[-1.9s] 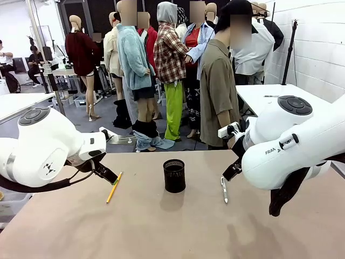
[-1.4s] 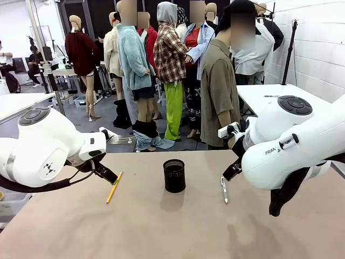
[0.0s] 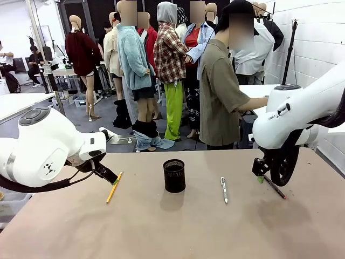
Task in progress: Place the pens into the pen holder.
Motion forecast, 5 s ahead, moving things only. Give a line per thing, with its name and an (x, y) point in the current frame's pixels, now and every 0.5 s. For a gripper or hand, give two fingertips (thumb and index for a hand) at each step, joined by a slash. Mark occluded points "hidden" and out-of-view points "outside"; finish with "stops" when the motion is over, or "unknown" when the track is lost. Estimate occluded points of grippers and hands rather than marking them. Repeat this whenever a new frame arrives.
black pen with red end: (274, 187) (274, 187) (274, 187) (274, 187) (274, 187) (271, 180) (259, 165) (229, 146) (213, 137) (200, 140) (177, 142)
human hand: (285, 101)/(291, 101) (292, 107)/(298, 109) (293, 104)/(299, 105) (285, 98)/(291, 99) (275, 95)/(279, 97) (278, 96)/(283, 97) outside outside (251, 90)/(254, 92) outside (266, 97)/(269, 97)
robot's right gripper: (281, 175)/(261, 181) (286, 180)/(264, 185) (286, 180)/(264, 184) (285, 182)/(265, 187) (280, 187)/(271, 189) (277, 188)/(275, 189) (269, 171)/(267, 172) (233, 149)/(232, 150) (214, 138)/(214, 140) (200, 143)/(200, 145) (174, 143)/(173, 145)

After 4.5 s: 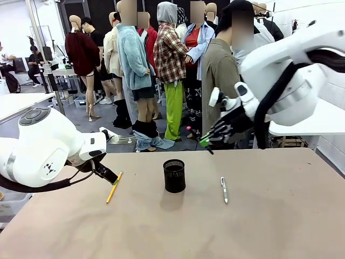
black pen with red end: (200, 140) (177, 142) (167, 149) (167, 155) (169, 159) (171, 163) (171, 174) stops
blue pen: hidden (272, 96) (270, 96) hidden hidden hidden hidden hidden hidden hidden (197, 110)
human hand: outside (266, 97)/(269, 97) (266, 97)/(271, 97) outside outside outside outside outside (226, 98)/(230, 100) (210, 101)/(213, 104) (194, 104)/(197, 107)
robot's right gripper: (200, 143)/(200, 145) (174, 143)/(173, 145) (166, 152)/(166, 154) (166, 155)/(167, 157) (170, 162)/(170, 164) (171, 165)/(172, 167) (173, 164)/(174, 168) (183, 141)/(183, 146) (214, 146)/(211, 150) (228, 157)/(222, 159) (216, 167)/(208, 168)

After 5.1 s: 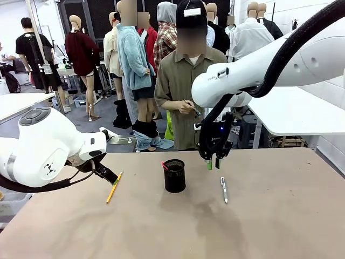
white and grey pen: (224, 190) (224, 190) (224, 190) (224, 190) (224, 190) (223, 190) (220, 184) (213, 172) (215, 155) (244, 152) (259, 148)
blue pen: (195, 110) (190, 113) (180, 119) (174, 124) (172, 126) (180, 125) (185, 122) (175, 123) (170, 143) (174, 154) (177, 171)
black pen with orange end: (194, 110) (189, 114) (180, 120) (174, 125) (172, 126) (180, 126) (185, 124) (175, 125) (172, 142) (175, 153) (174, 173)
human hand: (191, 104)/(194, 108) (187, 107)/(190, 113) (177, 115)/(180, 117) (172, 122)/(174, 121) (172, 125)/(174, 122) (179, 124)/(181, 121) (184, 121)/(186, 119) (175, 120)/(177, 119) (170, 145)/(174, 142) (175, 154)/(178, 151) (177, 159)/(182, 154)
robot's right gripper: (217, 168)/(209, 169) (227, 173)/(211, 175) (231, 178)/(213, 180) (231, 186)/(213, 188) (228, 188)/(215, 189) (223, 188)/(220, 188) (219, 181)/(217, 182) (209, 170)/(207, 170) (211, 155)/(210, 156) (243, 152)/(244, 154) (261, 149)/(262, 151)

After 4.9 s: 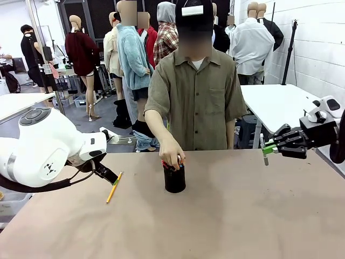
white and grey pen: (264, 149) (236, 140) (193, 127) (186, 130) (180, 132) (175, 135) (172, 144) (172, 149) (172, 156) (171, 166) (170, 172)
human hand: (177, 167)/(183, 162) (177, 127)/(180, 125) (160, 165)/(157, 172) (159, 165)/(156, 172) (158, 166)/(155, 173) (163, 165)/(160, 172) (168, 164)/(165, 171) (170, 163)/(167, 170) (170, 163)/(167, 170) outside outside
robot's right gripper: (262, 149)/(263, 151) (234, 139)/(235, 142) (188, 124)/(188, 127) (181, 125)/(181, 127) (178, 130)/(178, 132) (172, 134)/(173, 135) (170, 141)/(171, 142) (170, 148)/(171, 148) (170, 153)/(171, 154) (170, 155)/(173, 157) (174, 147)/(178, 150)

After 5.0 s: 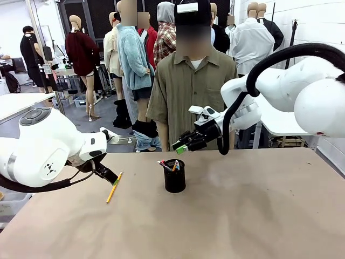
robot's left gripper: (115, 182)/(100, 172) (115, 182)/(100, 172) (115, 182)/(100, 172) (115, 182)/(100, 172) (115, 182)/(100, 172) (115, 182)/(99, 172) (124, 181)/(105, 173) (128, 183)/(110, 177) (126, 185)/(107, 181) (123, 185)/(111, 182) (121, 185)/(118, 184)
robot's right gripper: (174, 147)/(178, 150) (198, 136)/(198, 140) (220, 131)/(217, 133) (253, 141)/(245, 140) (281, 160)/(268, 156) stops

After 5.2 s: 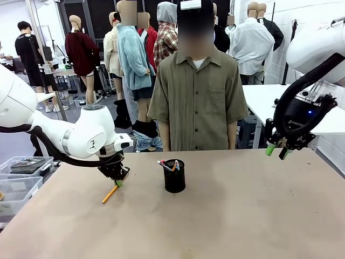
yellow pencil: (116, 187) (114, 186) (124, 163) (142, 137) (150, 138) (158, 135) (168, 131) (176, 139) (177, 147) stops
robot's left gripper: (119, 184)/(118, 184) (119, 182)/(117, 181) (132, 158)/(131, 157) (145, 133)/(144, 132) (151, 138)/(151, 137) (161, 132)/(161, 131) (170, 127)/(170, 126) (180, 138)/(180, 137) (178, 144)/(178, 144) (178, 145)/(178, 145) (177, 148)/(177, 147)

